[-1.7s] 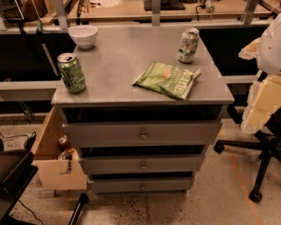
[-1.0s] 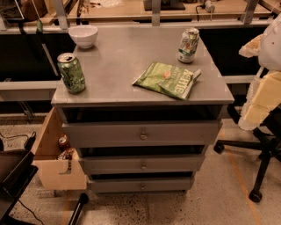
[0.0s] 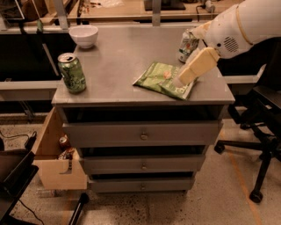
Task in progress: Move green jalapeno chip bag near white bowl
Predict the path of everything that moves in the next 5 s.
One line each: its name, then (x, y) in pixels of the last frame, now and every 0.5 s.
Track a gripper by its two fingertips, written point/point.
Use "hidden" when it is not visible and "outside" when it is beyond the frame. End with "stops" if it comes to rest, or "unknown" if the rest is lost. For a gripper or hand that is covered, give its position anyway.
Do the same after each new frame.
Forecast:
green jalapeno chip bag: (168, 80) (168, 80) (168, 80) (168, 80) (168, 80) (167, 81) (165, 82) (163, 83) stops
robot gripper with yellow fingers: (176, 84)/(191, 32) (166, 85)/(183, 34) (162, 88)/(180, 40) (161, 92)/(177, 47) (159, 94)/(175, 52) (154, 93)/(170, 56) (150, 93)/(162, 64) (147, 93)/(156, 71) (147, 91)/(154, 74) (147, 90)/(153, 76) (147, 90)/(153, 76)

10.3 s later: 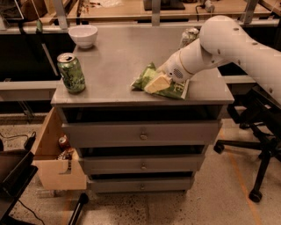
green jalapeno chip bag: (163, 83) (165, 81) (168, 79) (165, 74) (160, 68) (153, 52) (150, 36) (150, 35) (144, 30) (137, 27) (134, 27)
robot gripper with yellow fingers: (146, 90)/(155, 73) (146, 92)/(158, 67) (151, 76)/(155, 66) (150, 65)/(153, 60) (147, 57)/(150, 52) (141, 41)/(144, 38) (140, 24)/(143, 21) (139, 23)/(142, 20) (132, 19)/(136, 17) (126, 18)/(130, 16) (124, 19)/(127, 18)

